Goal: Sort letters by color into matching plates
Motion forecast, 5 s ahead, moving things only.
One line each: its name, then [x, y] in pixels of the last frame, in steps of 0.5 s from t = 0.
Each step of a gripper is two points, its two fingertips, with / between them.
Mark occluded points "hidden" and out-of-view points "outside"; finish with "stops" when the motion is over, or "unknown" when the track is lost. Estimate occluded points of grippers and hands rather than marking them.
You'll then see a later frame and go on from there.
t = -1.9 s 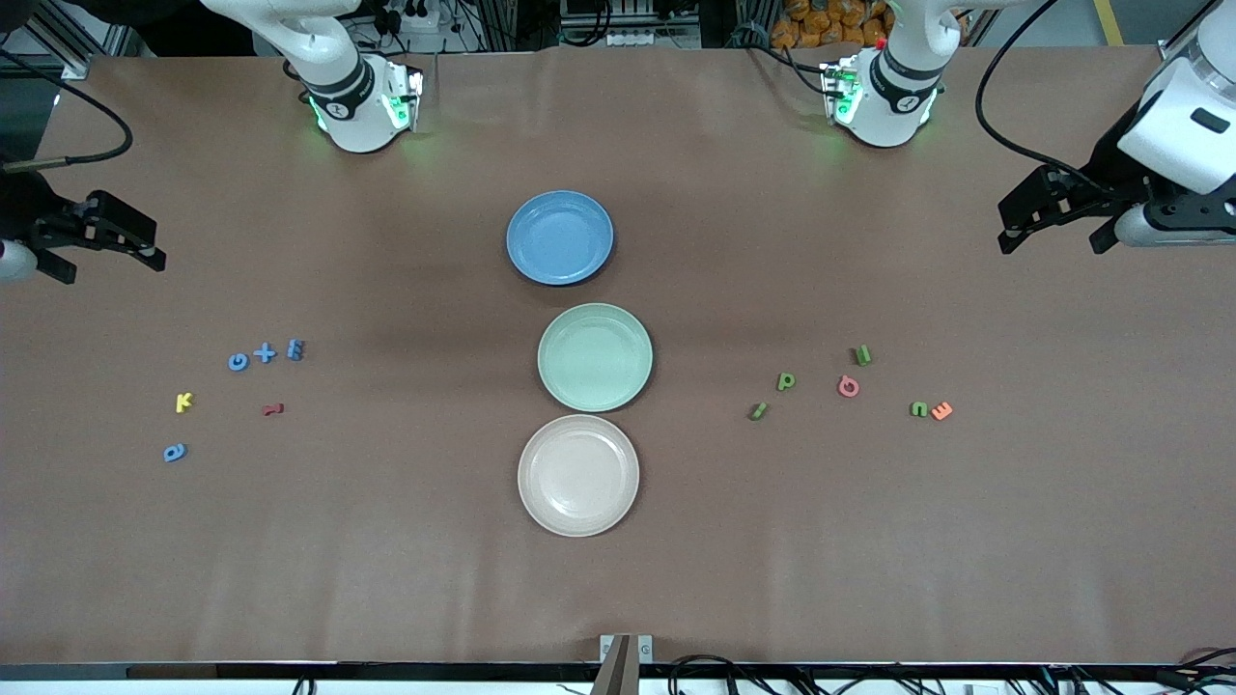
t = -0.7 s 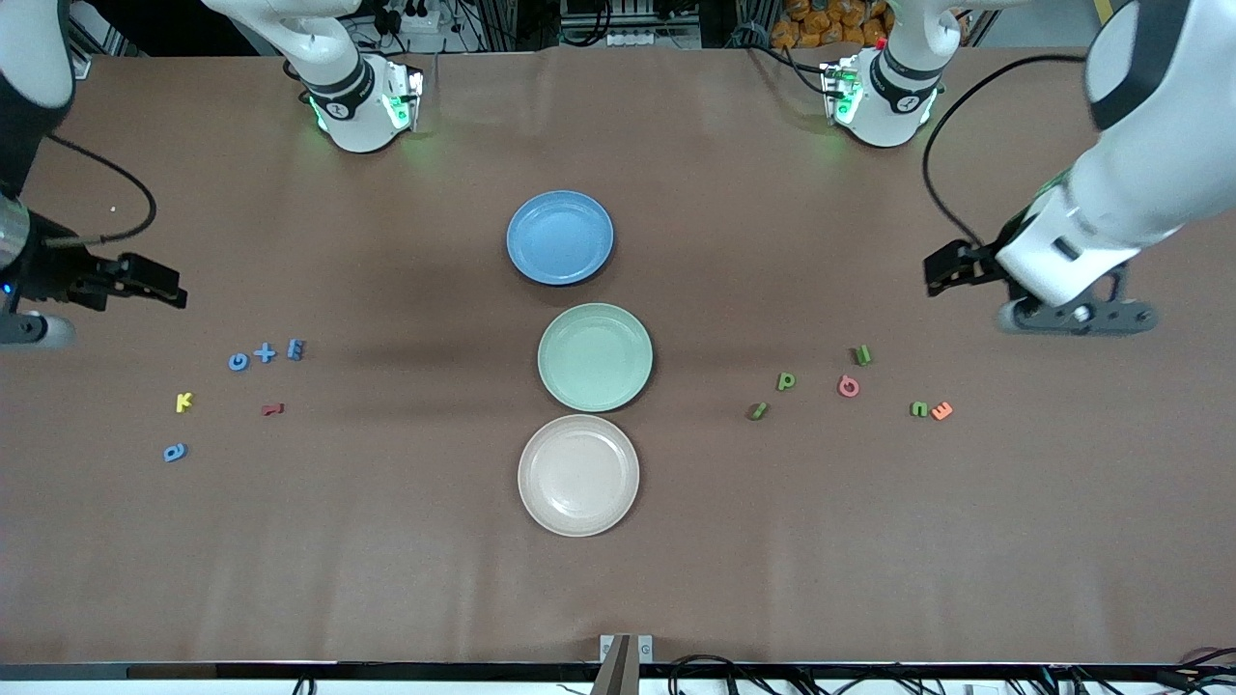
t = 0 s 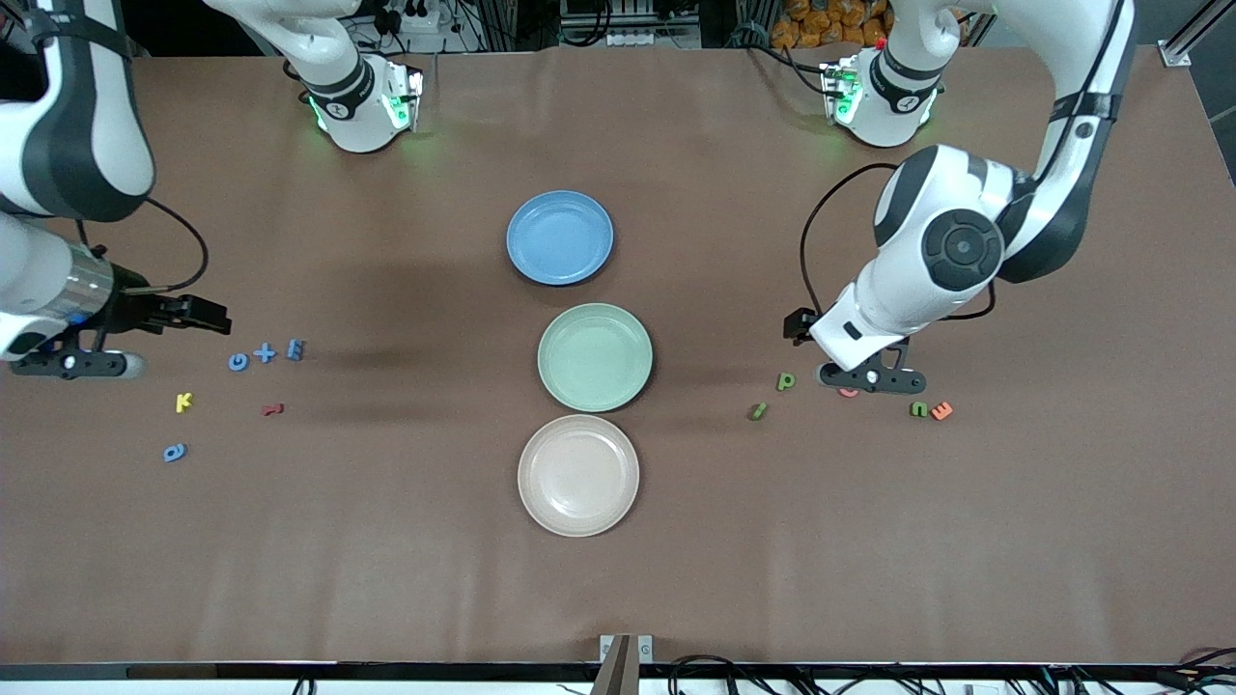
robot's left gripper: [796, 342]/[856, 348] [768, 366]/[821, 371] [759, 373]/[810, 379] [756, 367]/[805, 374] [759, 366]/[808, 375] [762, 370]/[806, 377] [775, 376]/[790, 379] [774, 388]/[788, 390] [721, 383]/[736, 384] [670, 369]/[685, 369] [619, 362]/[633, 362]
robot's right gripper: [166, 327]/[227, 327] [199, 335]/[252, 332] [229, 347]/[276, 344] [251, 358]/[292, 355] [268, 362]/[304, 360] [280, 359]/[303, 358] [290, 358]/[299, 358] [296, 357]/[301, 357] [371, 346]/[375, 346] [459, 305]/[464, 305] [530, 255]/[535, 256]

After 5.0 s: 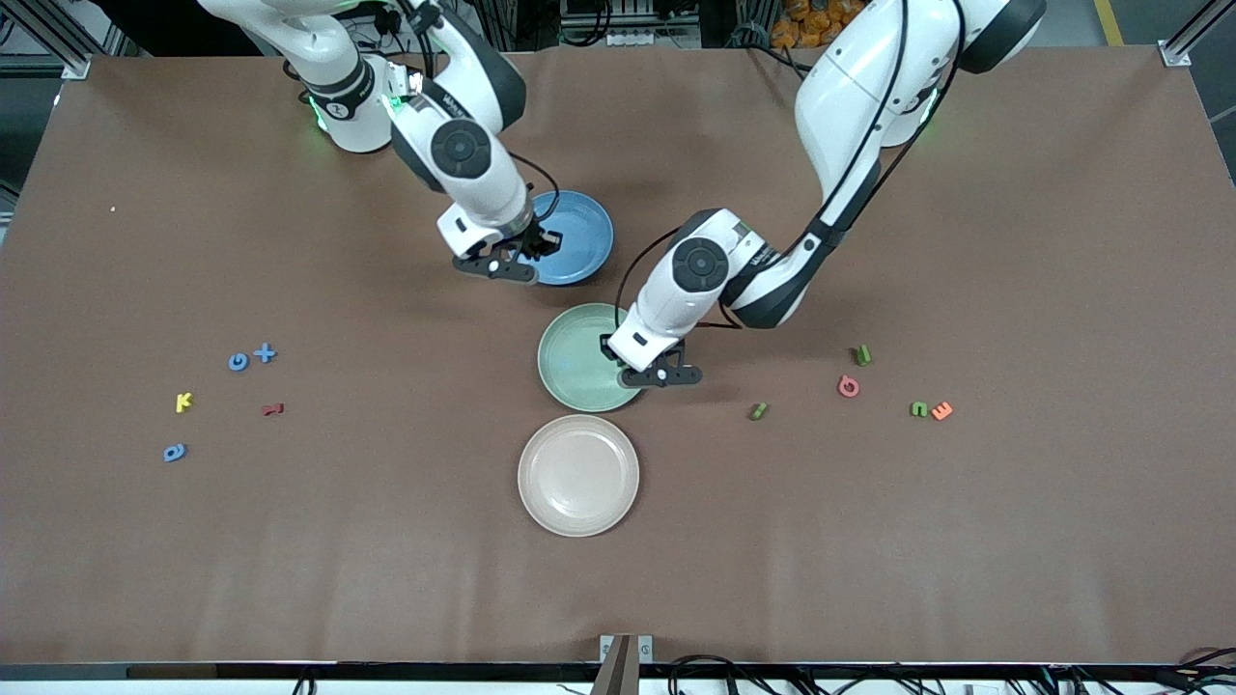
robot's left gripper: [619, 363]/[633, 362] [607, 361]/[622, 361] [618, 371]/[668, 370] [701, 414]/[755, 417] [730, 406]/[779, 431] [745, 398]/[789, 428] [743, 395]/[786, 424] [743, 399]/[782, 421] [755, 408]/[761, 410] [753, 409]/[759, 411] [737, 418]/[742, 419]
robot's right gripper: [530, 255]/[535, 256] [525, 241]/[542, 244] [481, 247]/[531, 259] [391, 278]/[445, 285] [306, 308]/[362, 306] [257, 327]/[311, 317] [254, 350]/[300, 323] [248, 361]/[284, 331] [243, 364]/[275, 337] [252, 364]/[281, 340] [253, 366]/[279, 343]

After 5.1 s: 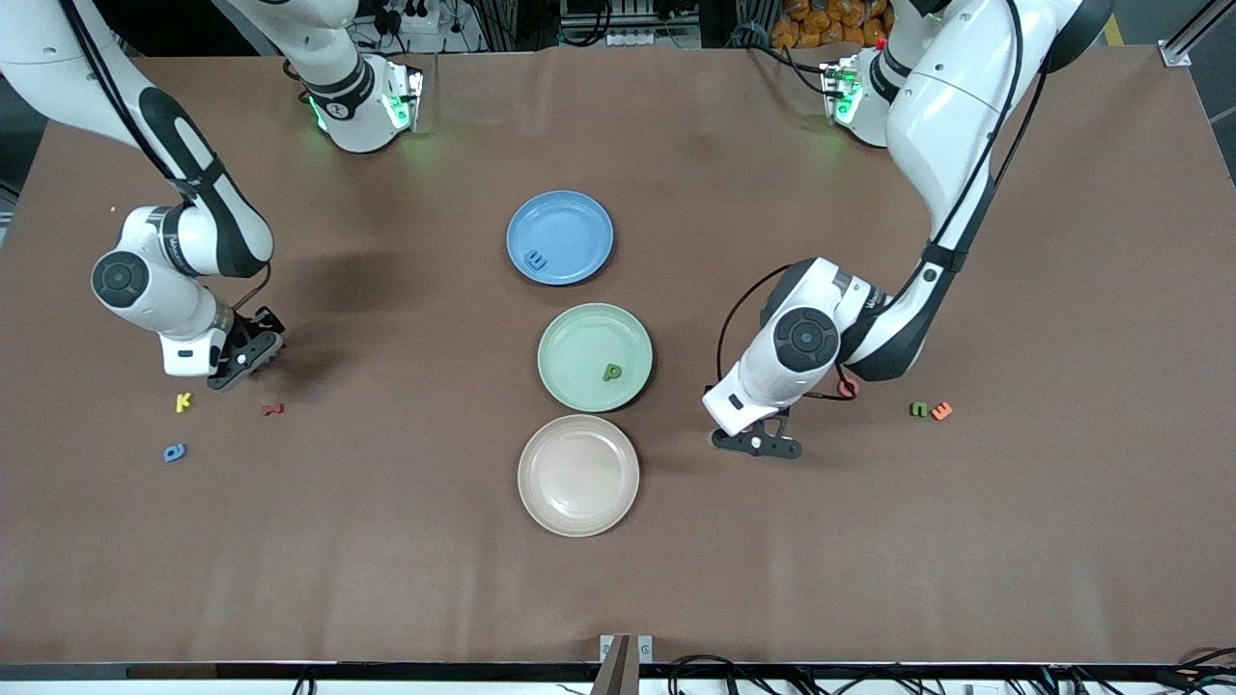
robot's left gripper: [731, 416]/[737, 417] [710, 405]/[716, 405] [671, 395]/[677, 395] [599, 371]/[604, 370] [586, 370]/[617, 365] [635, 391]/[686, 383] [680, 386]/[731, 377] [730, 350]/[782, 343] [799, 359]/[847, 344] [841, 369]/[888, 351] [843, 360]/[890, 345]
robot's right gripper: [252, 366]/[278, 344] [257, 362]/[269, 352] [256, 362]/[267, 352] [241, 359]/[253, 350] [258, 358]/[271, 348] [297, 353]/[310, 345] [319, 348]/[333, 341] [392, 333]/[407, 328] [483, 287]/[499, 284] [522, 241]/[537, 238] [505, 236]/[551, 232]

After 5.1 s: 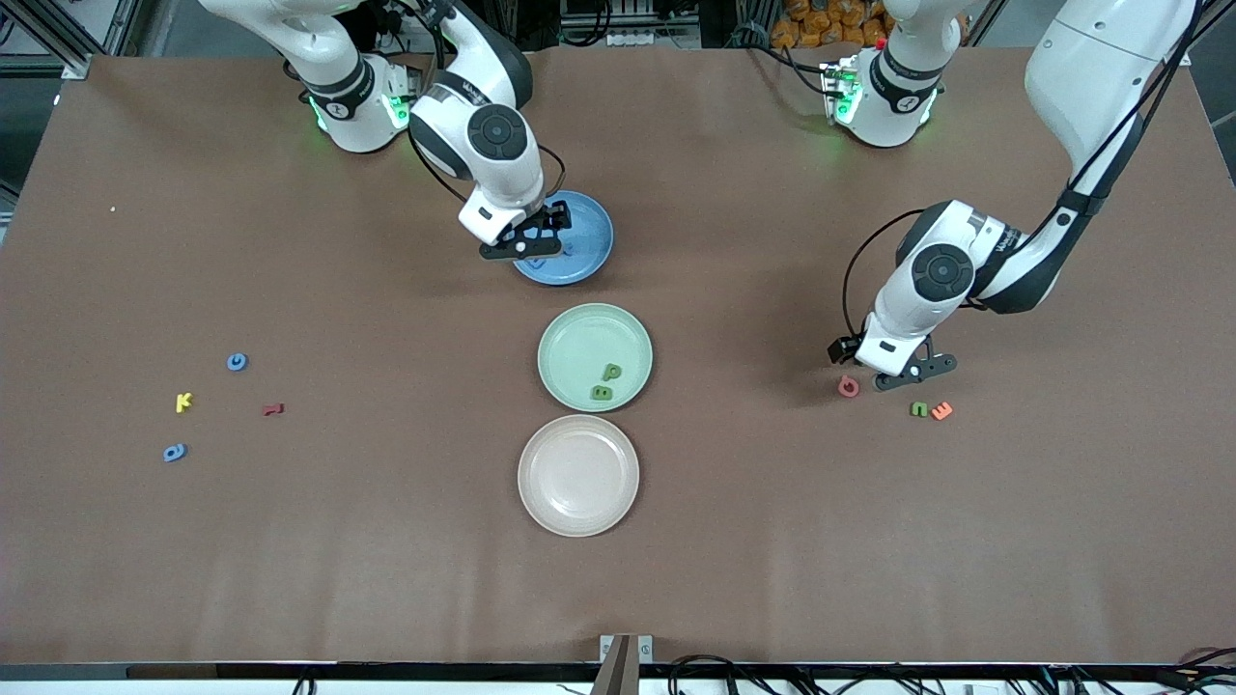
robot's left gripper: [842, 360]/[889, 345] [843, 361]/[885, 348] [858, 358]/[866, 355] [857, 372]/[863, 370] [785, 379]/[790, 378] [664, 367]/[670, 366] [610, 361]/[616, 360] [597, 366]/[633, 359] [655, 404]/[706, 396] [736, 417]/[790, 418] [816, 433]/[871, 439]
robot's right gripper: [502, 237]/[551, 233] [458, 264]/[509, 261] [378, 292]/[431, 292] [289, 313]/[342, 314] [230, 325]/[283, 324] [203, 335]/[253, 334] [212, 350]/[255, 349] [219, 356]/[257, 355] [222, 358]/[257, 357] [228, 360]/[255, 359] [232, 362]/[250, 361]

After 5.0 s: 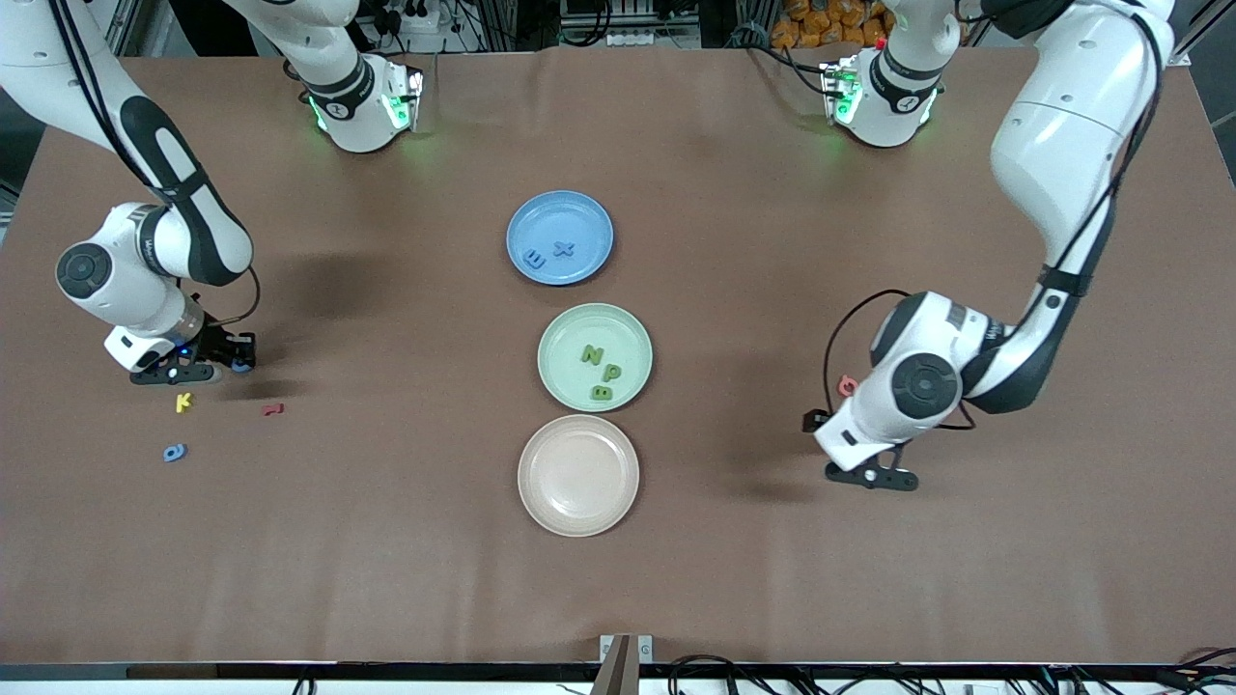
round blue letter G: [238, 361] [290, 368] [392, 358] [465, 330] hidden [545, 249] stops
robot's left gripper: [815, 433]/[870, 439] [856, 416]/[908, 430] [876, 400]/[926, 416] [891, 394]/[942, 409] [890, 393]/[940, 407] [885, 392]/[936, 407] [885, 392]/[935, 407] [881, 400]/[931, 414] [890, 402]/[939, 415] [897, 406]/[931, 415] [908, 410]/[923, 414]
robot's right gripper: [232, 362]/[250, 361] [283, 371]/[302, 369] [384, 358]/[402, 357] [504, 301]/[522, 303] [545, 246]/[563, 248] [511, 238]/[555, 248] [408, 296]/[459, 300] [268, 359]/[322, 351] [195, 403]/[249, 386] [164, 427]/[216, 409] [163, 438]/[209, 420]

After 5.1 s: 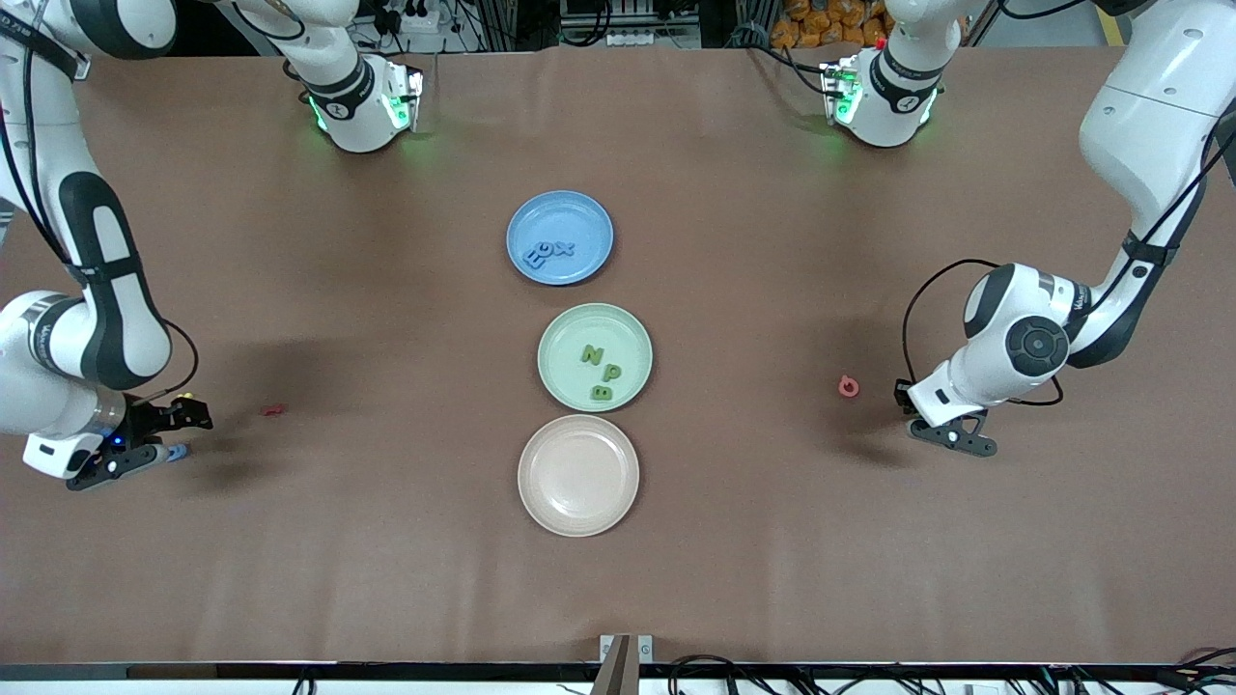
robot's left gripper: [908, 410]/[923, 414] [875, 423]/[890, 426] [812, 424]/[827, 424] [727, 403]/[741, 403] [644, 360]/[659, 360] [609, 337]/[623, 336] [609, 351]/[639, 348] [696, 405]/[750, 396] [769, 429]/[821, 416] [785, 366]/[837, 353] [774, 312]/[828, 300]
robot's right gripper: [162, 442]/[208, 423] [155, 451]/[197, 431] [148, 456]/[187, 437] [156, 457]/[189, 440] [162, 461]/[188, 446] [168, 463]/[187, 452] [171, 477]/[191, 464] [241, 436]/[261, 427] [336, 365]/[357, 360] [452, 276]/[473, 275] [521, 228]/[541, 230]

